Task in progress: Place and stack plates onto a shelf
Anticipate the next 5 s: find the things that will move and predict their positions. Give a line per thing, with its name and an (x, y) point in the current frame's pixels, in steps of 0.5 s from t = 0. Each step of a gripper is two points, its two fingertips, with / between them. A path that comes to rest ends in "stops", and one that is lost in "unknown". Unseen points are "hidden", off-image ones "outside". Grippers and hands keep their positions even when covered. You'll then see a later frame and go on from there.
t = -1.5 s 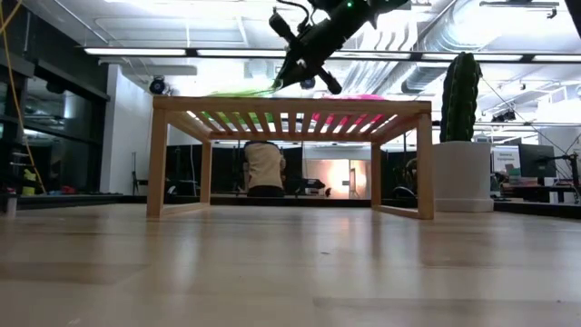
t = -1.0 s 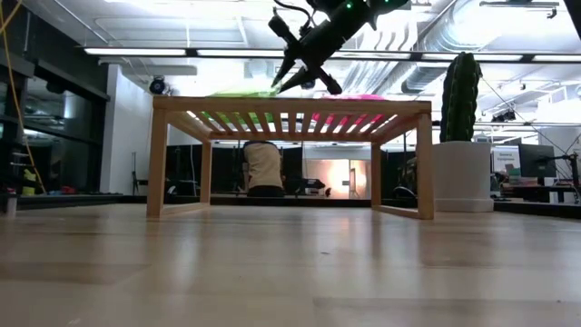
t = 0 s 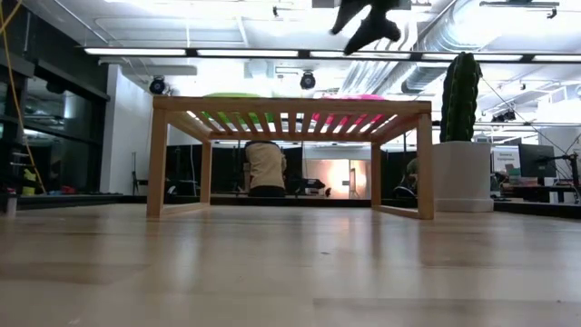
robot's right gripper: (331, 36)/(343, 53) (376, 20)/(385, 37) (399, 39)/(406, 71) (396, 26)/(397, 58) (424, 33)/(419, 65) (433, 63)/(432, 65) (433, 79)/(433, 79) (453, 104)/(453, 104) (452, 89)/(452, 89) stops

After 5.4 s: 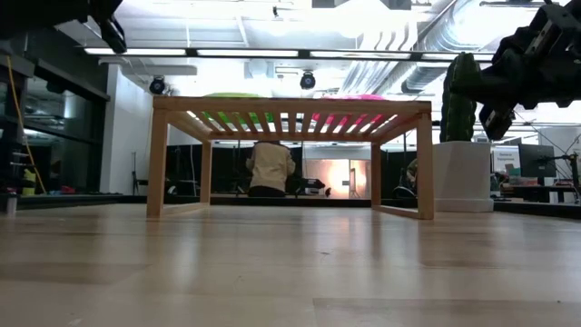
robot's left gripper: outside outside (143, 54)/(143, 54) (141, 90)/(141, 90) (138, 55)/(138, 55) (139, 66)/(139, 66) stops

